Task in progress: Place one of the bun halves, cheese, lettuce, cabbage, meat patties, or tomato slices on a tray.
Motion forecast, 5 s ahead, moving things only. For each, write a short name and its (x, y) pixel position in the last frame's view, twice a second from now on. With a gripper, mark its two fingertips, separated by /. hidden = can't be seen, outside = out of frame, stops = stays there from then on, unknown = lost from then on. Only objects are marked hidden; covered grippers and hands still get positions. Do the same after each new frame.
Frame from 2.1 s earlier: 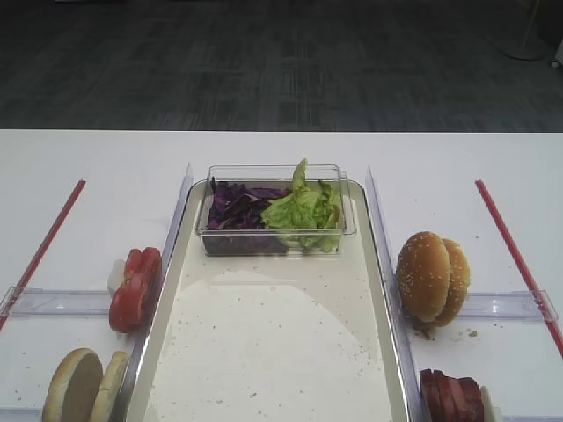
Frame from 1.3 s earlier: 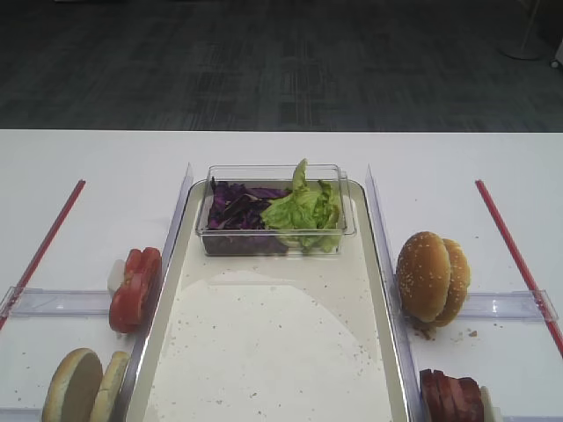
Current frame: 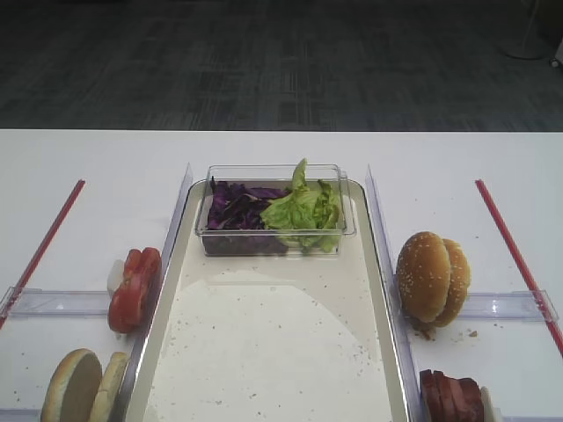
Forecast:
black robot gripper: outside outside (71, 386)/(0, 384) (128, 403)/(12, 403) (159, 395)/(40, 397) (183, 398)/(71, 395) (183, 402)/(88, 393) (166, 401)/(89, 392) (151, 405)/(82, 395) (132, 403)/(86, 396) (117, 400)/(92, 397)

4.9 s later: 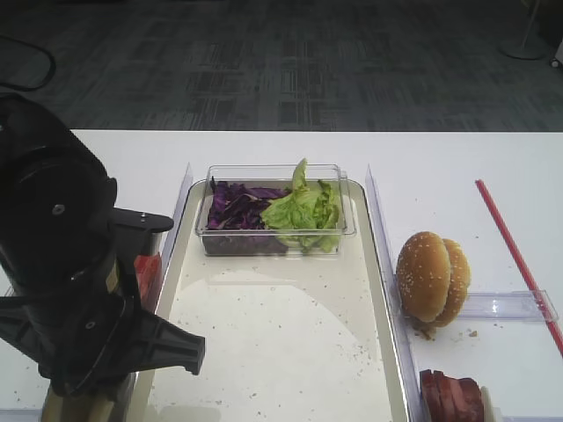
plain bun half: (106, 392) (106, 392) (106, 390) (107, 379) (108, 368) (117, 316) (137, 286) (204, 284) (283, 278) (286, 290) (288, 306)
black robot gripper: (117, 400)/(91, 397) (115, 400)/(93, 397) (114, 395)/(94, 392) (114, 374)/(96, 371) (115, 353)/(97, 350) (121, 305)/(103, 302) (142, 277)/(122, 274) (205, 277)/(186, 275) (280, 270)/(261, 268) (284, 280)/(266, 279) (285, 297)/(267, 296)

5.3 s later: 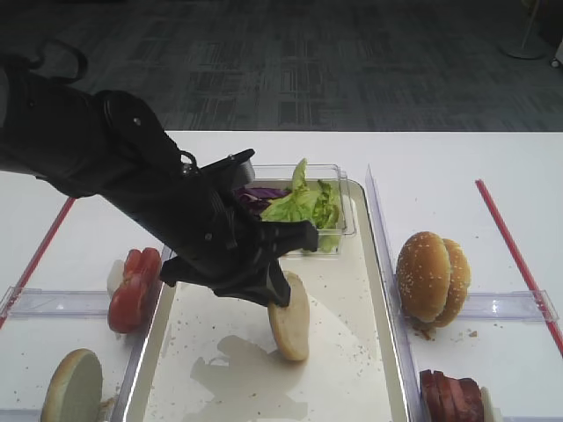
plain bun half: (289, 316) (281, 313) (279, 319) stops
black robot gripper: (286, 306)/(268, 305) (285, 301)/(251, 306) (292, 301)/(230, 313) (294, 291)/(225, 304) (296, 258)/(224, 275) (296, 207)/(220, 230) (198, 250)/(114, 244) (125, 241)/(57, 236) (52, 232)/(0, 227) outside outside

